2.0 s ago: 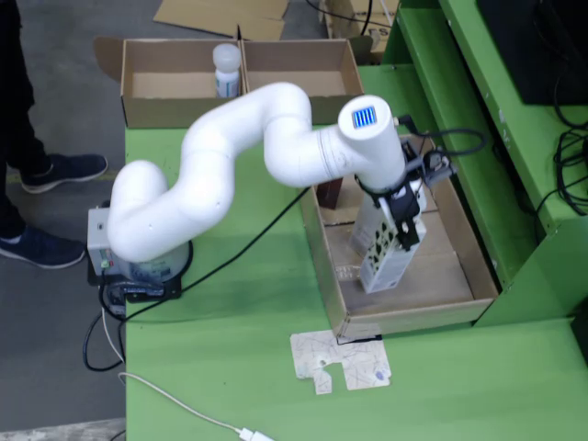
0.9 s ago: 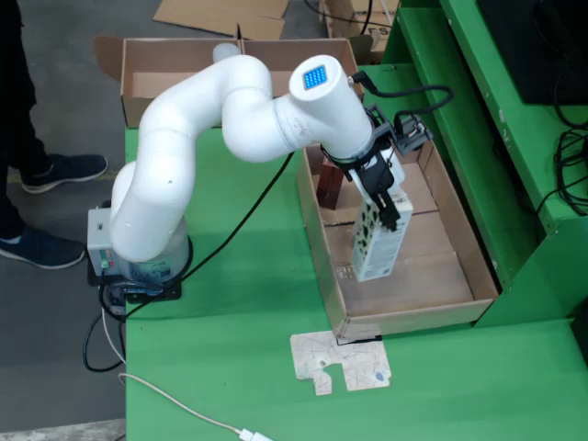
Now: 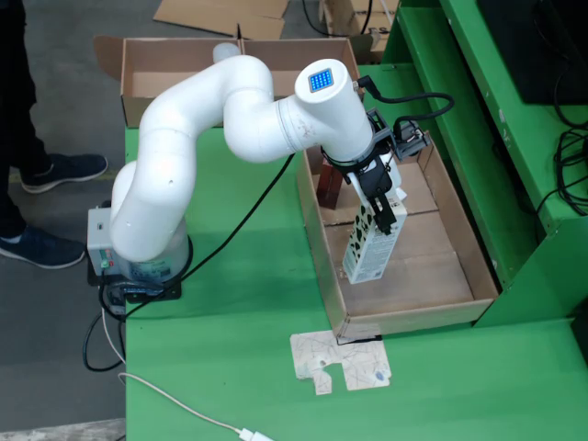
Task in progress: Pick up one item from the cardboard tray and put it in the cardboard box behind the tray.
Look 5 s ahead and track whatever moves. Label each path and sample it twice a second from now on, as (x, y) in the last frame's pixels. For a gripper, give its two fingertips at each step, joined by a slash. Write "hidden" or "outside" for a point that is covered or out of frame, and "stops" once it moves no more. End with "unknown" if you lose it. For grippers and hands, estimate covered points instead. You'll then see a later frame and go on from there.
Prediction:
white carton with dark spots: (374, 239) (374, 239) (361, 243) (344, 230) (331, 213) (318, 196) (313, 178) (299, 151) (298, 116) (308, 105) (319, 97)
black two-finger gripper: (388, 233)/(386, 210) (388, 233)/(386, 210) (372, 238)/(371, 215) (356, 225)/(354, 203) (342, 206)/(340, 184) (328, 186)/(326, 164) (323, 168)/(321, 147) (308, 143)/(306, 122) (308, 110)/(306, 90) (322, 93)/(319, 74) (333, 84)/(330, 66)

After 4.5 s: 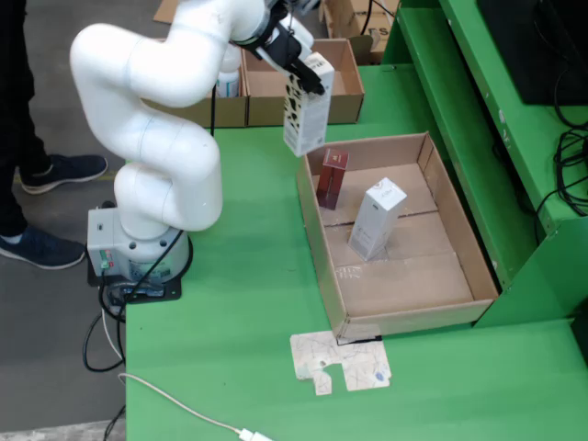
white carton with dark spots: (308, 105) (319, 97) (330, 90) (332, 85) (331, 81) (329, 75) (323, 59) (317, 43) (310, 27) (303, 12) (298, 5)
black two-finger gripper: (322, 93)/(319, 74) (333, 84)/(330, 66) (345, 74)/(341, 57) (347, 69)/(343, 52) (346, 64)/(342, 47) (344, 57)/(341, 41) (338, 40)/(334, 26) (333, 23)/(328, 12) (328, 9)/(323, 0) outside outside

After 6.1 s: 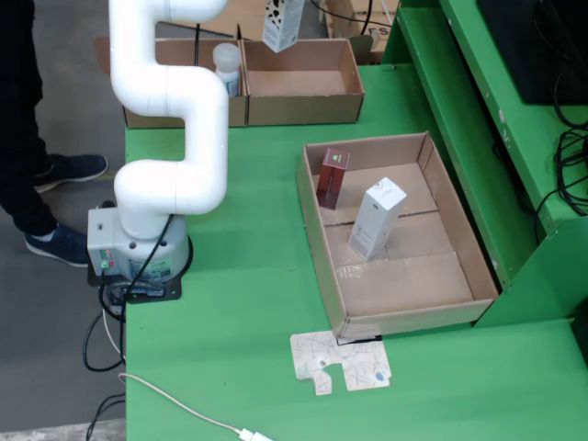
white carton with dark spots: (284, 8) (290, 14) (281, 25) (274, 40) (276, 43) (283, 38) (286, 34) (293, 27) (296, 23) (295, 22) (292, 21)
black two-finger gripper: outside outside (302, 5)/(296, 2) (295, 23)/(291, 9) (297, 27)/(293, 13) (303, 25)/(298, 12) (305, 23)/(301, 9) (311, 16)/(306, 3) stops

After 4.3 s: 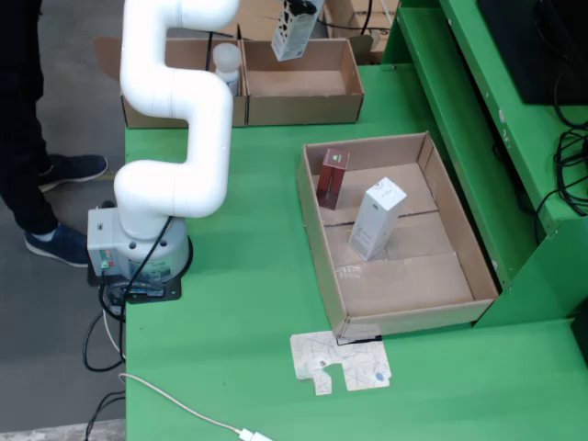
white carton with dark spots: (297, 22) (293, 21) (290, 21) (286, 29) (285, 56) (285, 62) (285, 47) (284, 34) (280, 43) stops
black two-finger gripper: (314, 12)/(310, 0) (311, 13)/(307, 1) (308, 14)/(304, 2) (303, 24)/(300, 11) (302, 46)/(298, 33) (301, 52)/(298, 38) (301, 36)/(297, 23) (299, 21)/(296, 9) (295, 32)/(291, 19) (292, 38)/(288, 24) (292, 38)/(288, 24)

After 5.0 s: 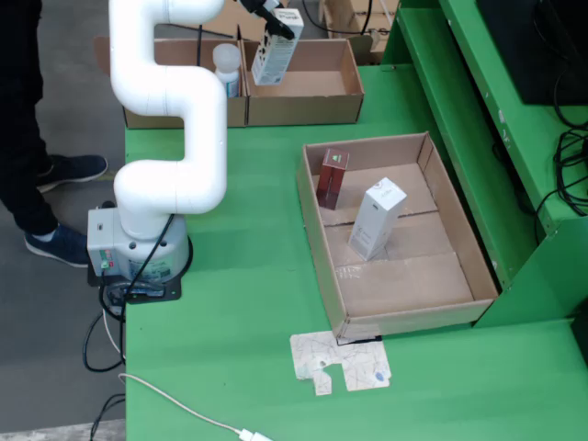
white carton with dark spots: (277, 47) (277, 52) (278, 52) (278, 52) (278, 52) (278, 52) (278, 52) (278, 52) (278, 52) (278, 52) (273, 72)
black two-finger gripper: (292, 38)/(288, 24) (293, 43)/(289, 29) (293, 43)/(290, 29) (294, 43)/(290, 29) (294, 43)/(290, 29) (294, 43)/(290, 29) (294, 43)/(290, 29) (294, 43)/(290, 29) (294, 43)/(290, 29) (294, 43)/(290, 29) (294, 48)/(283, 39)

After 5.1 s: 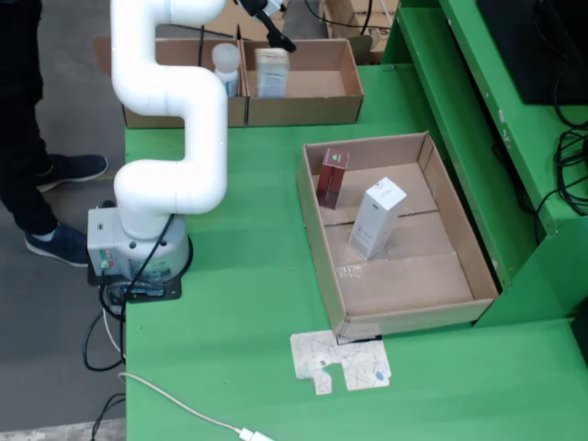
black two-finger gripper: (294, 50)/(281, 41) (290, 54)/(277, 48) (290, 54)/(277, 48) (290, 54)/(277, 48) (291, 56)/(278, 49) (300, 63)/(288, 55) (305, 68)/(293, 60) (313, 78)/(302, 68) (318, 89)/(308, 79) (318, 100)/(308, 88) (316, 114)/(308, 101)

